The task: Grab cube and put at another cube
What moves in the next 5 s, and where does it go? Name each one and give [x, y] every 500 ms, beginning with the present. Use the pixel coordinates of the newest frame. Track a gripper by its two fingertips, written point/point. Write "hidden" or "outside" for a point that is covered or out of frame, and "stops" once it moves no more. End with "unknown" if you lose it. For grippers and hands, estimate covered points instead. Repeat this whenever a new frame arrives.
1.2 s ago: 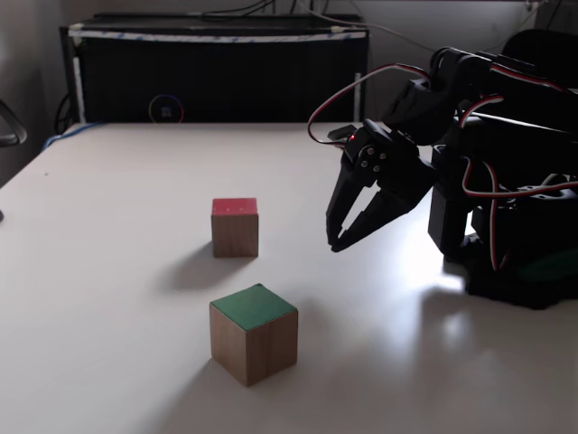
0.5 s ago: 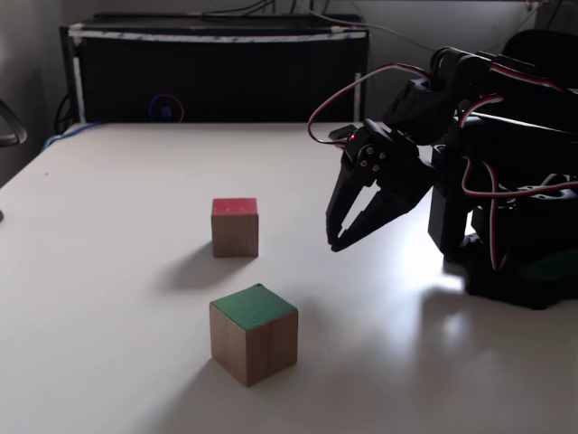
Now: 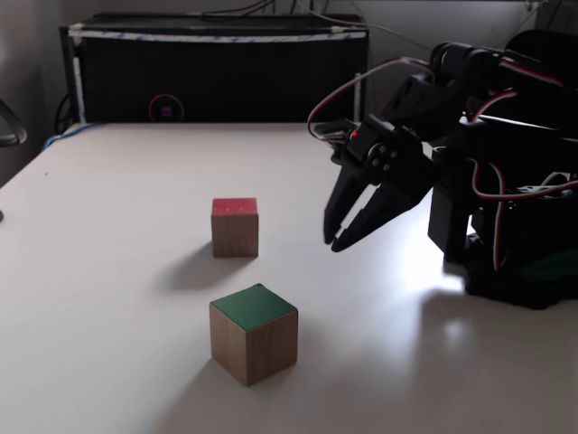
wooden cube with green top: [254, 334] [254, 334] [254, 334] [254, 334] [254, 334] [254, 334] [253, 333] [245, 288] [237, 206] [238, 163] [244, 149]
gripper: [333, 250]/[329, 248] [326, 213]/[287, 193] [318, 225]/[251, 220] [313, 268]/[235, 288] [290, 302]/[208, 330] [290, 331]/[209, 365] [273, 337]/[222, 353] [267, 314]/[217, 324] [248, 208]/[199, 202] [267, 154]/[224, 141] [268, 157]/[227, 148]

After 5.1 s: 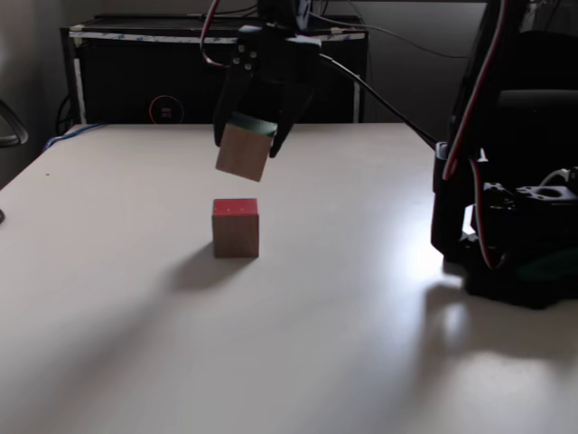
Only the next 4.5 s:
wooden cube with green top: [246, 146] [240, 164] [238, 178] [234, 182] stops
gripper: [266, 159]/[225, 151] [263, 179]/[223, 175] [259, 187]/[220, 185] [258, 194]/[207, 192] [261, 173]/[196, 169] [296, 92]/[277, 74] [320, 134]/[319, 133] [325, 223]/[325, 223] [332, 247]/[332, 247] [332, 246]/[332, 246]

